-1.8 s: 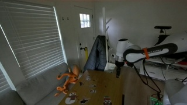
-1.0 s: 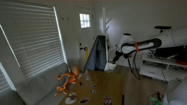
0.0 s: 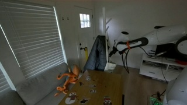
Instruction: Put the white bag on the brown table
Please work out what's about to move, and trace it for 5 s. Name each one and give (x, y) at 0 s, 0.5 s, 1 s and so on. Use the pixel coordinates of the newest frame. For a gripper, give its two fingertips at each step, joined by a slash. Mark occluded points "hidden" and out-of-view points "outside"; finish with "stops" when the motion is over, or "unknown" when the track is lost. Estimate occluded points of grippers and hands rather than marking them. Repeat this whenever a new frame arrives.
gripper: (114, 54)/(110, 57) (111, 46)/(107, 49) (110, 44)/(105, 47) (107, 45)/(104, 46) (105, 45)/(104, 45) (106, 43)/(106, 43) (108, 41)/(106, 41) (107, 41)/(106, 41) (109, 40)/(106, 41) (108, 41)/(107, 41) (107, 40)/(107, 40)

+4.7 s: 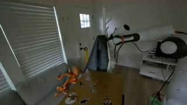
white tote bag: (110, 65) (110, 65) (110, 65) (110, 65) (110, 65) (110, 64) (109, 63) (109, 61) (109, 58) (108, 57) (104, 56)
gripper: (107, 41)/(107, 41) (108, 40)/(107, 40) (110, 39)/(107, 40) (109, 40)/(106, 41) (107, 41)/(106, 42) (107, 41)/(107, 41) (107, 38)/(107, 38) (109, 32)/(108, 32) (110, 27)/(110, 27) (108, 23)/(108, 23) (106, 18)/(106, 18)

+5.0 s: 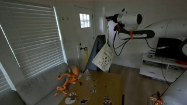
white tote bag: (104, 56) (105, 56) (109, 55) (110, 57) (107, 55) (115, 54) (124, 53) (120, 53) (109, 57) (104, 60) (111, 58)
gripper: (106, 18)/(106, 18) (108, 18)/(107, 18) (111, 16)/(111, 16) (107, 19)/(107, 19) (112, 14)/(112, 14) (119, 11)/(119, 11) (123, 10)/(123, 10) (119, 12)/(119, 12) (111, 16)/(110, 16) (107, 21)/(107, 21) (116, 18)/(116, 18)

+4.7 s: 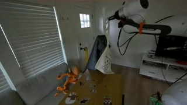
white tote bag: (104, 60) (114, 57) (120, 57) (124, 58) (126, 58) (117, 60) (109, 61) (99, 67) (95, 78) (88, 87) (86, 89)
gripper: (109, 20)/(109, 20) (118, 19)/(118, 19) (120, 23)/(120, 24) (125, 23)/(125, 23) (125, 24)/(125, 25) (120, 19)/(120, 19) (109, 19)/(109, 19) (98, 17)/(98, 17) (93, 27)/(93, 27) (95, 31)/(91, 29) (98, 36)/(92, 32)

